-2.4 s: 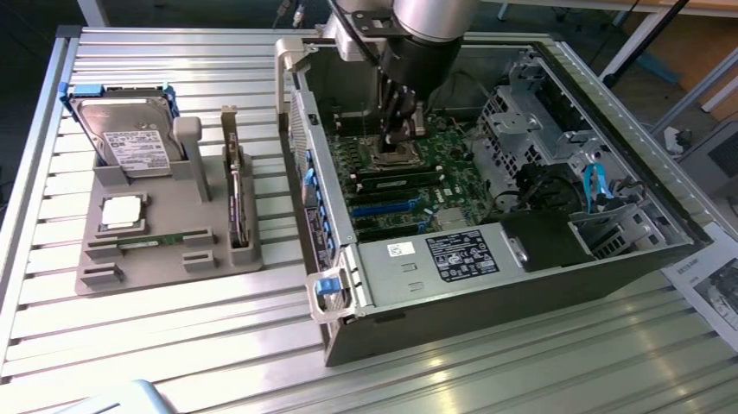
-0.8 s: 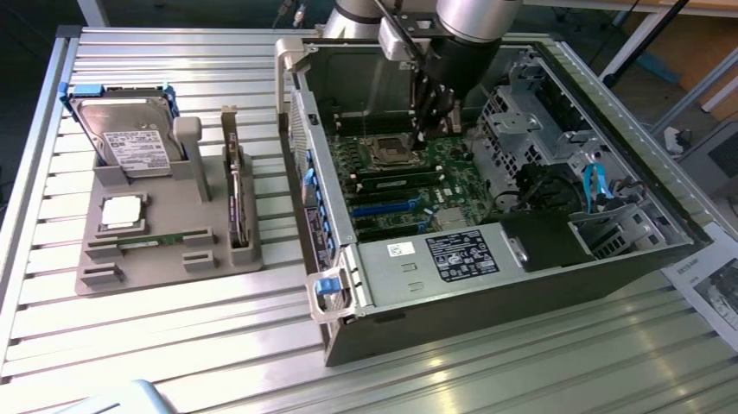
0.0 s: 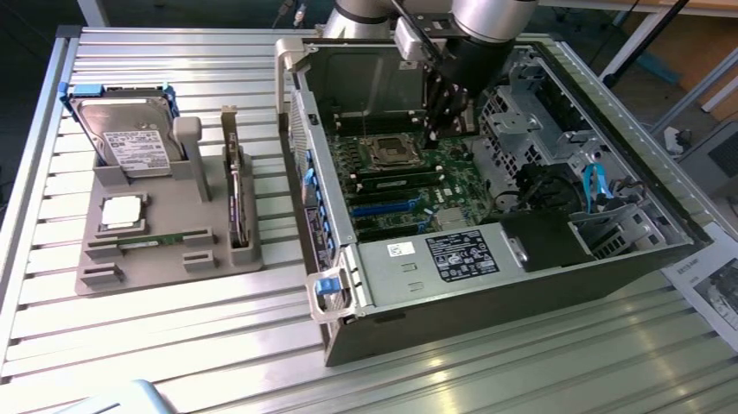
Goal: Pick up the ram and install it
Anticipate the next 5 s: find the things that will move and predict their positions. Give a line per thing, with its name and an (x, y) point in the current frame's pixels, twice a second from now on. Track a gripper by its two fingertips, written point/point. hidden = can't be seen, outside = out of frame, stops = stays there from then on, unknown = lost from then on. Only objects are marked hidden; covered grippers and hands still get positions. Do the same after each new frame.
black robot gripper: (430, 147)/(429, 144) (433, 146)/(432, 143) (437, 146)/(436, 142) (440, 143)/(439, 140) (443, 135)/(442, 131) (445, 128)/(444, 125) stops

